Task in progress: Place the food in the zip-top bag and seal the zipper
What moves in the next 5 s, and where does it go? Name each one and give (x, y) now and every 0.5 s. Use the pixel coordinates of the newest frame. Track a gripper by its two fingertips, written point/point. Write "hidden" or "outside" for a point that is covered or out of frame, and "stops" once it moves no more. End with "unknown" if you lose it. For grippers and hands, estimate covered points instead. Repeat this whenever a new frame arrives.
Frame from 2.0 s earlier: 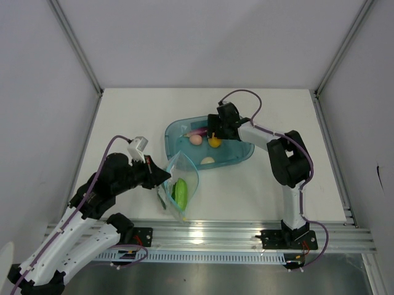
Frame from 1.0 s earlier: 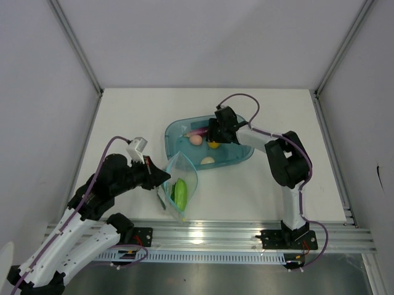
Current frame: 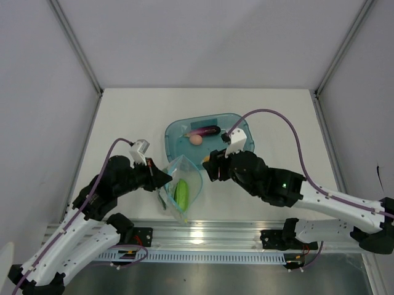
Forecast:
yellow-orange fruit: (210, 162) (193, 181) (186, 194) (184, 200) stops
white egg: (207, 161) (207, 161) hidden hidden (207, 161) (207, 161) (207, 161) (207, 161) (207, 162) (208, 161) (208, 147)
brown egg: (196, 140) (196, 140) (196, 140) (196, 140) (196, 140) (196, 140) (196, 140) (195, 141) (194, 146) stops
robot's right gripper: (205, 162)/(218, 156) (188, 183)/(199, 175) (179, 189)/(193, 178) (182, 180)/(199, 170) (218, 143)/(237, 143) (211, 132)/(227, 132) (203, 159)/(217, 157) (198, 168)/(212, 165) (201, 167)/(210, 165) (202, 164)/(211, 162) (205, 148)/(215, 145)

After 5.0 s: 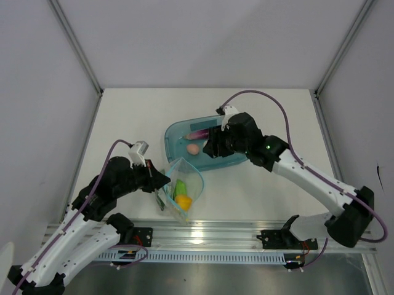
yellow-orange fruit: (183, 202) (182, 203) (181, 204) (180, 204) (180, 204) (177, 203) (174, 200) stops
white egg: (208, 146) (192, 180) (186, 189) (185, 192) (184, 190) (180, 189) (177, 187) stops
brown egg: (193, 149) (194, 146) (195, 144) (196, 142) hidden (196, 142) (196, 142) (195, 142) (198, 145) (200, 149) (202, 150)
clear zip-top bag with blue zipper: (180, 189) (179, 189) (178, 190) (177, 191) (177, 191) (174, 190) (171, 187) stops
light green gourd: (180, 194) (179, 194) (178, 195) (178, 195) (178, 195) (176, 194) (172, 192) stops
robot's left gripper: (170, 179)/(170, 179) (169, 179)/(169, 179) (169, 180)/(169, 180) (169, 180)/(169, 180) (168, 180)/(168, 180) (162, 179)/(162, 179) (154, 176)/(154, 176) stops
robot's right gripper: (205, 150)/(215, 147) (188, 188)/(196, 179) (178, 192)/(187, 184) (171, 182)/(186, 170) (197, 136)/(214, 132) (208, 117)/(223, 118) (195, 129)/(206, 130) (191, 132)/(202, 133) (192, 140)/(204, 139) (189, 142)/(204, 141) (194, 144)/(210, 141)

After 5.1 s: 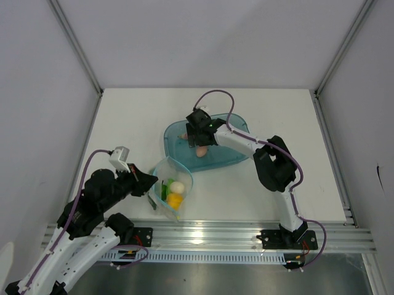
brown egg: (202, 151) (199, 151) (199, 150) (199, 150) hidden hidden hidden (181, 192) stops
robot's right gripper: (194, 144)/(211, 141) (193, 147)/(208, 145) (194, 150)/(205, 149) (196, 149)/(205, 148) (194, 148)/(204, 145) (178, 178)/(187, 172) (167, 181)/(177, 175) (164, 175)/(185, 162) (190, 133)/(213, 128) (206, 113)/(224, 119) (204, 115)/(216, 125)

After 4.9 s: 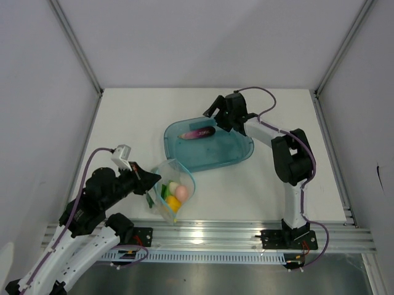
purple eggplant: (198, 133) (196, 136) (196, 135) (195, 133) (195, 133) (193, 138) (197, 135) (205, 137) (217, 161) (198, 172) (183, 173)
robot's right gripper: (204, 115)/(217, 124) (202, 121)/(213, 131) (202, 128)/(216, 136) (200, 127)/(213, 137) (199, 126)/(210, 136) (201, 129)/(206, 135) (205, 133)/(210, 138) (214, 118)/(221, 121) (225, 147)/(233, 146) (199, 162)/(206, 158) (182, 161)/(190, 157)

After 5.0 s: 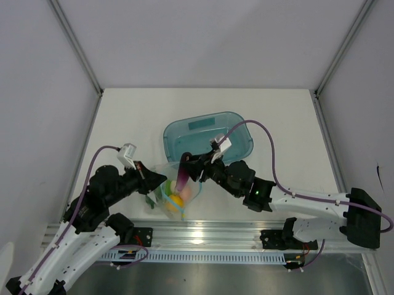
yellow-orange fruit: (175, 202) (179, 200) (178, 204) (177, 205) (177, 205) (177, 203) (176, 199) (176, 193) (178, 190) stops
brown egg: (185, 192) (186, 190) (188, 193) (188, 194) (188, 194) (188, 191) (186, 186) (175, 175) (161, 184) stops
purple eggplant: (183, 173) (180, 175) (172, 189) (168, 190) (167, 190) (167, 189) (167, 188) (164, 186) (170, 195) stops
clear zip-top bag with blue zipper: (174, 190) (173, 189) (175, 191) (175, 192) (175, 192) (174, 191) (172, 188) (169, 182) (172, 186) (175, 187) (175, 187)
light green gourd: (169, 194) (171, 195) (172, 199) (172, 199) (172, 199) (173, 198) (172, 197) (177, 197) (186, 198) (190, 197) (190, 197)
dark green pepper: (157, 196) (158, 199) (157, 200) (156, 200) (155, 200) (156, 200) (157, 199) (161, 203) (178, 209) (182, 211) (182, 211)
robot's left gripper: (166, 176)/(166, 176) (167, 176)/(167, 176) (167, 176)/(167, 176) (166, 176)/(166, 176) (166, 176)/(166, 176) (166, 176)/(166, 176) (165, 175)/(165, 175) (155, 174)/(156, 174) (137, 173)/(145, 171) (134, 162)/(145, 161) (150, 160)/(161, 159)
robot's right gripper: (183, 162)/(190, 157) (180, 161)/(187, 157) (174, 169)/(188, 161) (193, 167)/(208, 160) (188, 213)/(197, 202) (181, 216)/(189, 208) (182, 200)/(182, 200) (182, 190)/(182, 190) (187, 187)/(187, 187) (192, 187)/(192, 187) (193, 187)/(193, 187)

